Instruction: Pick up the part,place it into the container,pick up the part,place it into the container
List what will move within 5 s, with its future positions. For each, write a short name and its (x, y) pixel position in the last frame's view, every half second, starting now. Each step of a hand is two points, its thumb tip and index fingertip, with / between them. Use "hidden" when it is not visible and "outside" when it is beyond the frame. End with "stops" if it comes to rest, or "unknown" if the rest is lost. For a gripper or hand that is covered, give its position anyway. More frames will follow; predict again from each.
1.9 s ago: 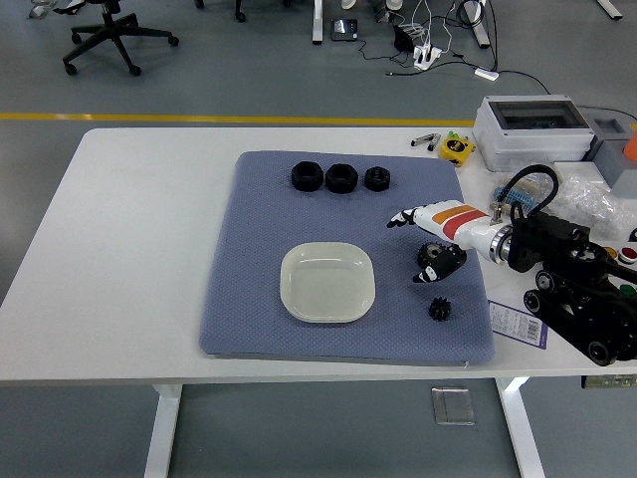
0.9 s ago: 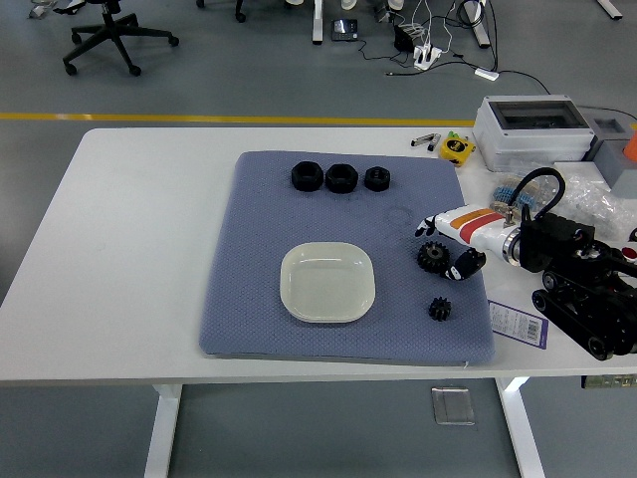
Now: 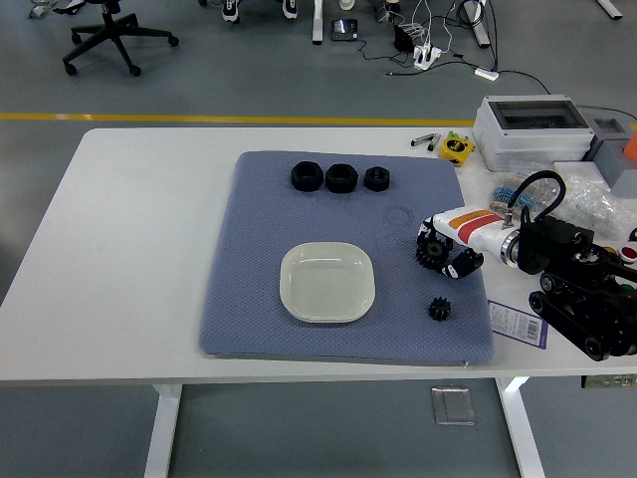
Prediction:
large black gear: (432, 253) (385, 245) (326, 262) (317, 281) (332, 289) stops
white five-fingered robot hand: (440, 270)/(419, 242) (392, 264)/(370, 235) (335, 280)/(309, 253) (334, 290)/(299, 244) (366, 292)/(325, 223) (412, 306)/(385, 255) (434, 322)/(414, 280) (439, 322)/(428, 288) (443, 324)/(435, 295) (441, 320)/(436, 300) (438, 312)/(434, 294)

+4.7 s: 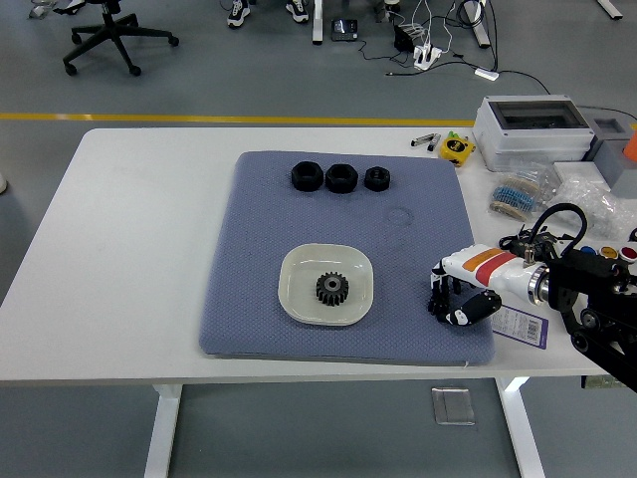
small black gear: (439, 307) (436, 297) (376, 275) (328, 272) (334, 278) stops
white five-fingered robot hand: (440, 318)/(436, 300) (436, 308)/(433, 290) (376, 288)/(373, 267) (331, 286)/(324, 264) (337, 290)/(331, 270) (337, 294)/(331, 273) (339, 293)/(318, 262) (349, 289)/(321, 251) (352, 239)/(336, 199) (367, 157)/(366, 120) (442, 73)/(427, 57)

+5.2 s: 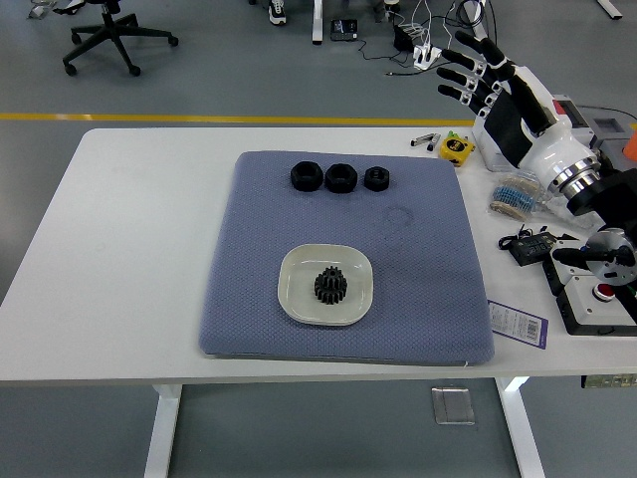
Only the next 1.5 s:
white five-fingered robot hand: (484, 40)/(456, 35) (563, 58)/(515, 75) (570, 101)/(530, 119) (561, 138)/(532, 159)

